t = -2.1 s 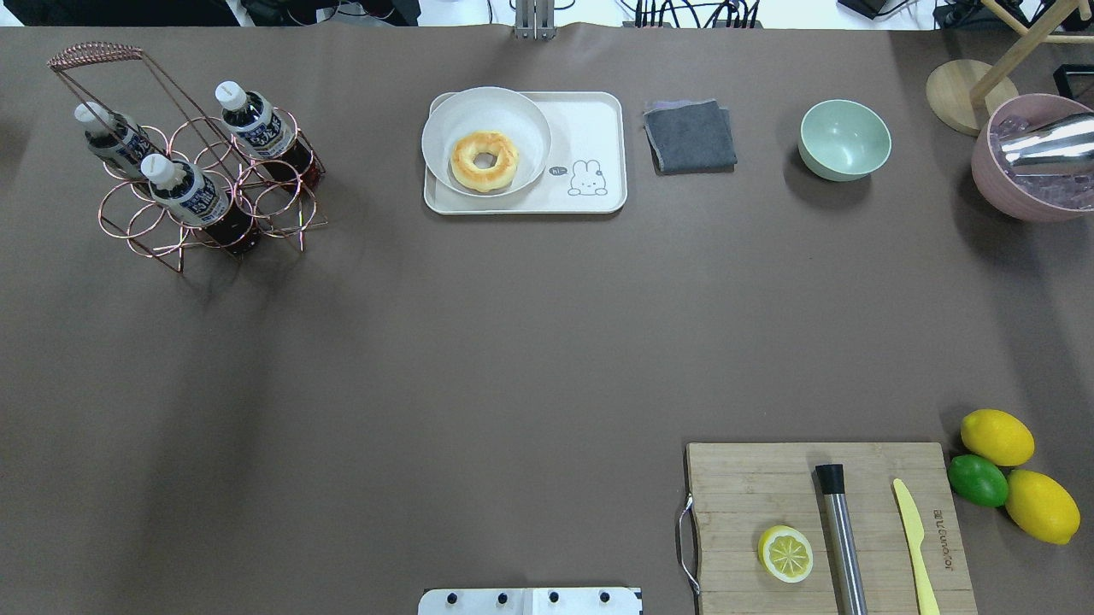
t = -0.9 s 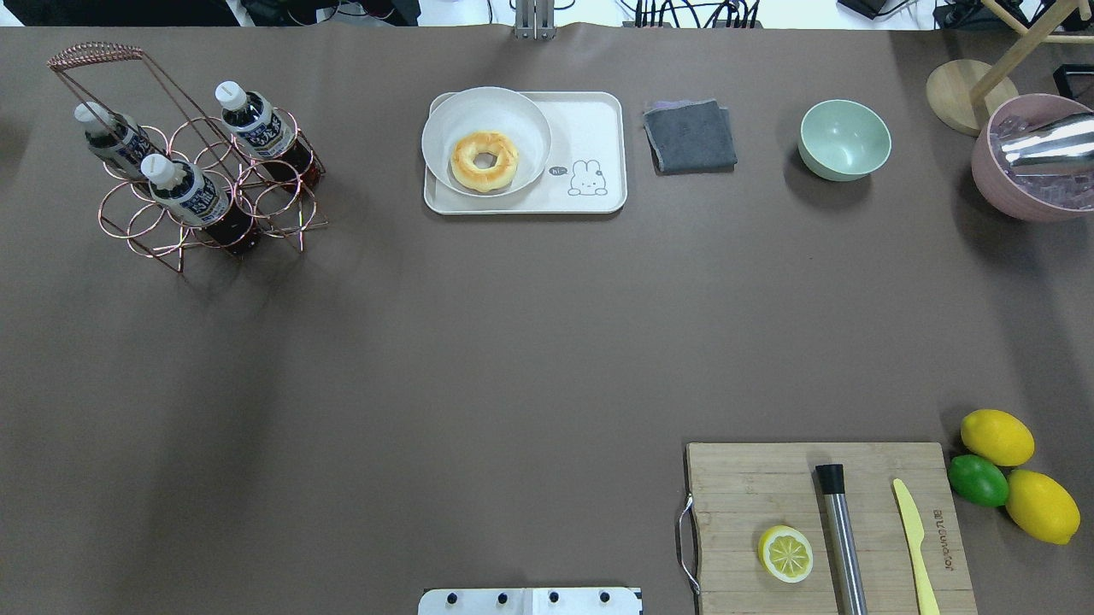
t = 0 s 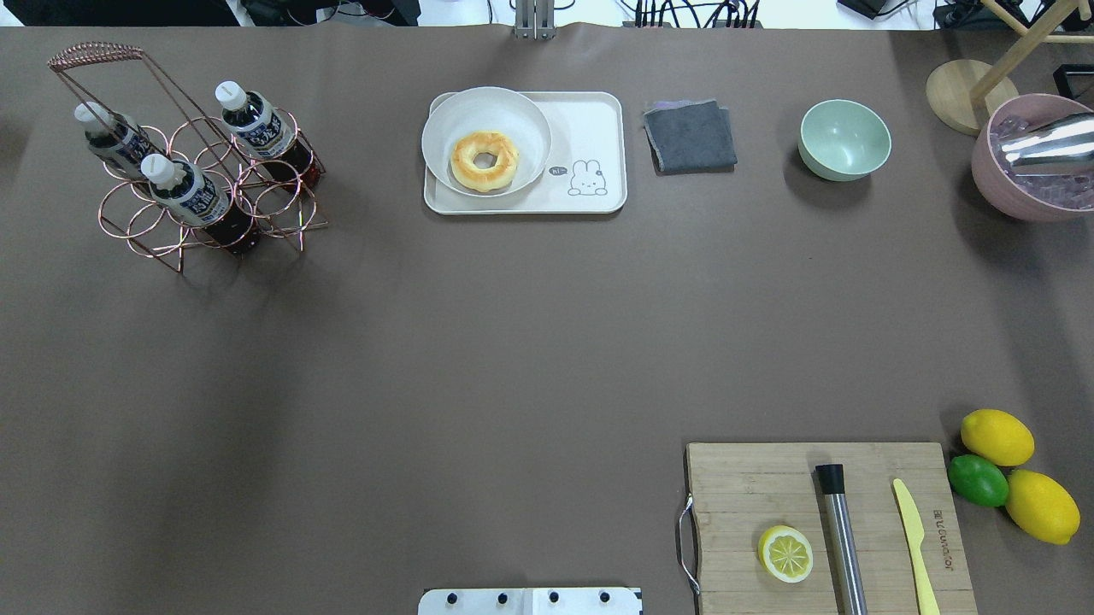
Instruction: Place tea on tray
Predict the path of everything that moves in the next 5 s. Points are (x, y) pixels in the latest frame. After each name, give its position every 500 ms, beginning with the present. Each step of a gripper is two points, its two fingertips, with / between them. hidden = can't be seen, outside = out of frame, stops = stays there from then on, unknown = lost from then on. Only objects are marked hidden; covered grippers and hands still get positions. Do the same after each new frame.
tea bottle with white cap: (202, 203) (202, 203) (202, 203) (202, 203) (202, 203) (202, 203) (202, 203) (202, 203) (199, 197) (187, 175) (176, 153)
robot's left gripper: outside outside outside (44, 147)/(121, 150) (94, 143)/(168, 146) (141, 174)/(206, 177) (138, 181)/(197, 186) (141, 179)/(194, 184) (142, 173)/(191, 177) (158, 169)/(183, 172) (130, 127)/(157, 130)

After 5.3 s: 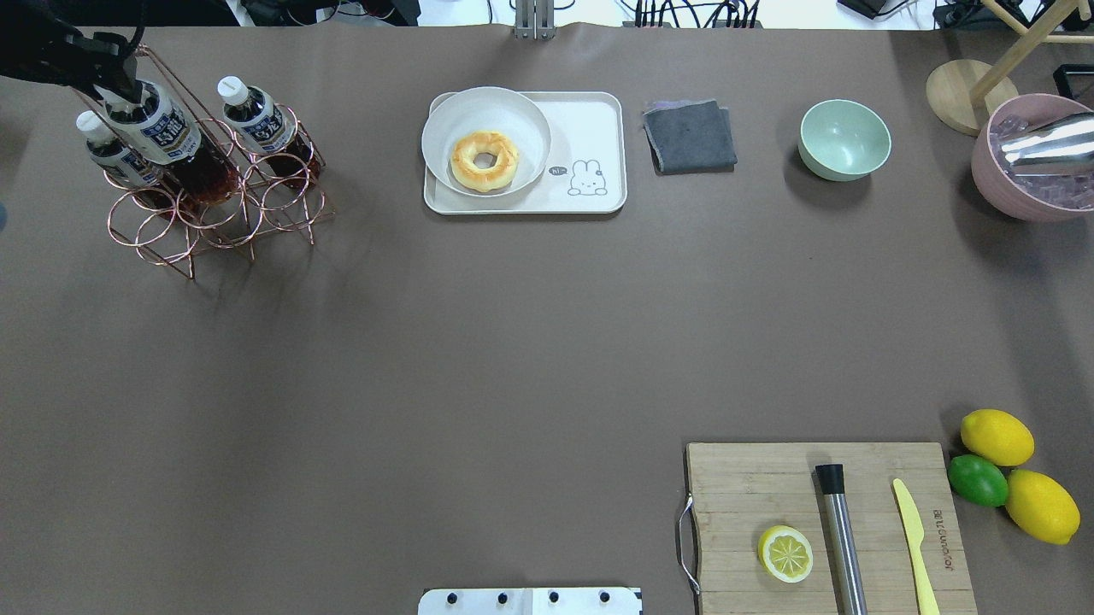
tea bottle with white cap: (169, 138) (306, 212) (432, 284) (510, 338) (526, 356) stops
robot's left gripper: (110, 91)/(140, 94) (220, 143)/(254, 143) (418, 245)/(449, 243) (504, 313)/(534, 313) (515, 329)/(544, 328) (513, 331)/(541, 331) (503, 327)/(547, 326) (408, 265)/(484, 268) (145, 160)/(226, 177) outside/(1, 149) outside
robot's right gripper: outside outside outside outside outside outside outside outside (1015, 115)/(1082, 110) (749, 169)/(824, 171) (582, 263)/(667, 264)

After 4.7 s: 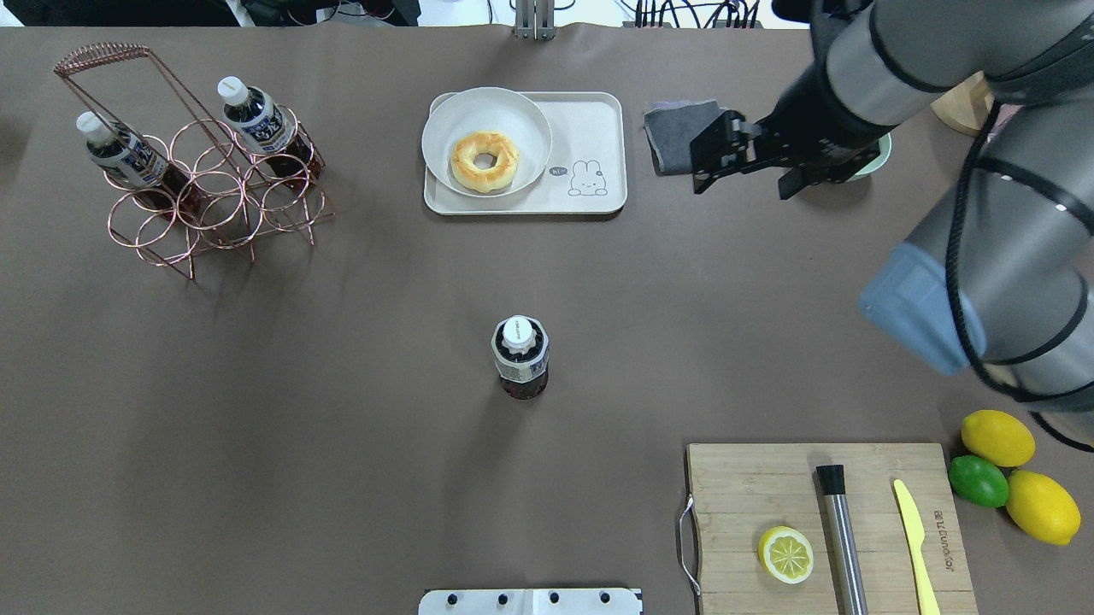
tea bottle with white cap: (521, 357) (521, 357) (521, 357) (521, 357) (526, 340) (536, 310) (548, 264) (581, 142) (613, 106) (603, 101) (594, 103)
robot's right gripper: (686, 192)/(765, 196) (554, 293)/(640, 291) (481, 334)/(564, 330) (476, 343)/(547, 338) (487, 344)/(541, 341) (499, 336)/(528, 334) (532, 235)/(561, 234) (567, 103)/(593, 103) (597, 74)/(622, 72) (586, 64)/(611, 62) (577, 74)/(601, 73)

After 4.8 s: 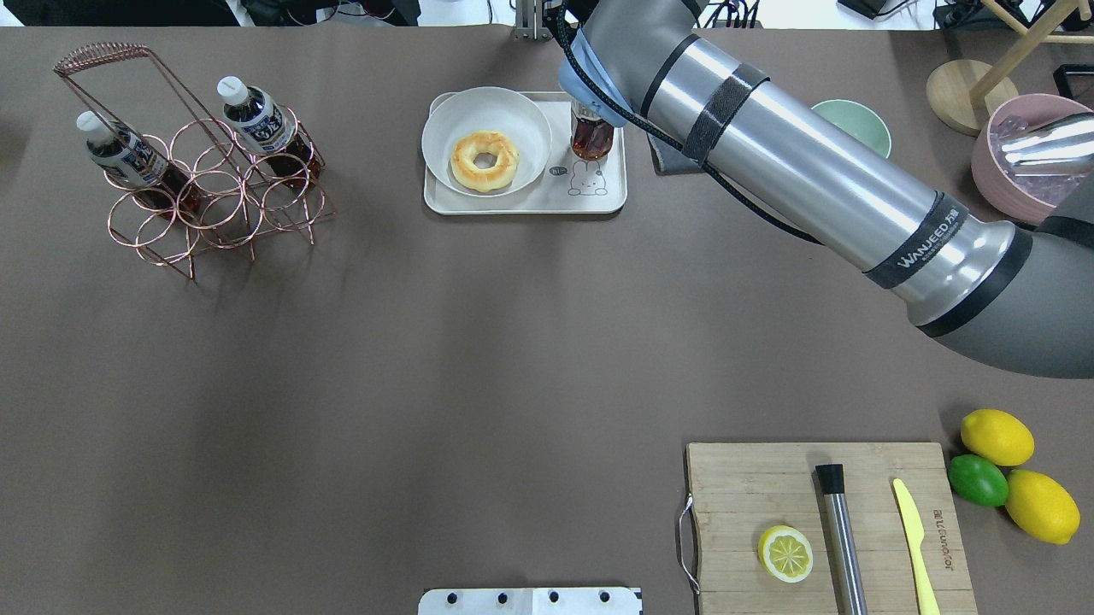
robot's right gripper: (579, 67)/(603, 67) (574, 80)/(600, 79) (548, 67)/(615, 65) (615, 55)/(689, 53) (907, 64)/(977, 46) outside outside outside outside outside outside

